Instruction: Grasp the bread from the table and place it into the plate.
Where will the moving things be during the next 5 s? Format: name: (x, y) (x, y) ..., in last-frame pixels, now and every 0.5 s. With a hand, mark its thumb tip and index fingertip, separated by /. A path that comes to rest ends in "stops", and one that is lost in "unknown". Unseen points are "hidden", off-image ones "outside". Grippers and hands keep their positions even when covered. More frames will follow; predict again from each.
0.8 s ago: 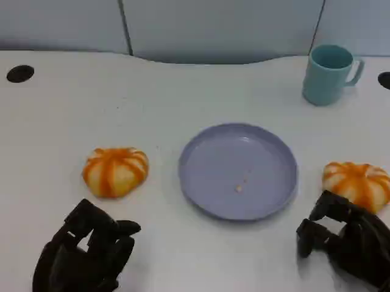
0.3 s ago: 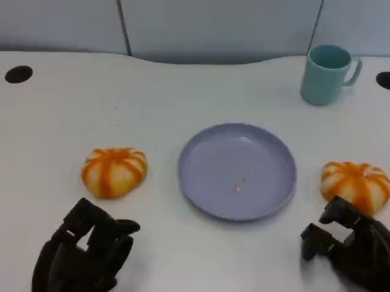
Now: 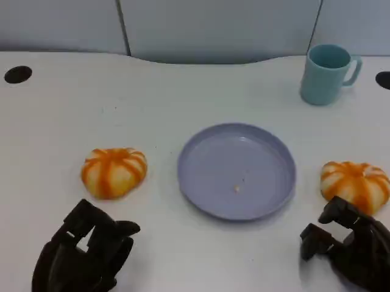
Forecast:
orange striped round bread: (115, 172) (115, 172) (115, 172) (115, 172) (115, 172) (115, 172) (115, 172) (115, 171) (120, 168) (136, 137) (165, 131)
left black robot hand: (130, 240)/(138, 229) (133, 243)/(125, 218) (122, 230)/(122, 190) (110, 216)/(119, 163) (101, 204)/(117, 140) (105, 198)/(121, 136) (108, 193)/(127, 140) (110, 191)/(130, 146) (114, 191)/(130, 155) (130, 167)/(142, 132) (155, 159)/(172, 120)
right black robot hand: (305, 258)/(321, 220) (303, 257)/(317, 220) (300, 258)/(314, 220) (298, 259)/(310, 220) (296, 260)/(307, 221) (296, 261)/(306, 222) (295, 262)/(305, 223) (294, 267)/(304, 228) (294, 271)/(304, 231) (293, 267)/(303, 227) (291, 263)/(302, 223)

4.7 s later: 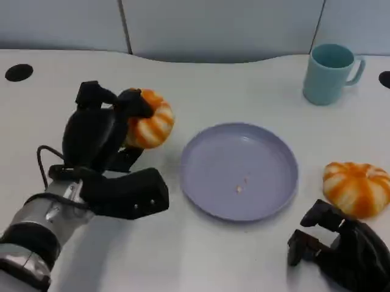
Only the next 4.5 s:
orange striped round bread: (146, 119) (178, 140) (210, 161) (234, 179) (229, 183) (225, 186) stops
left black robot hand: (140, 150)/(151, 113) (166, 165)/(186, 125) (192, 179)/(221, 138) (211, 190)/(245, 144) (202, 186)/(221, 126) (186, 184)/(190, 123) (155, 197)/(142, 181) (147, 231)/(130, 221) (146, 237)/(126, 232) (147, 236)/(127, 231)

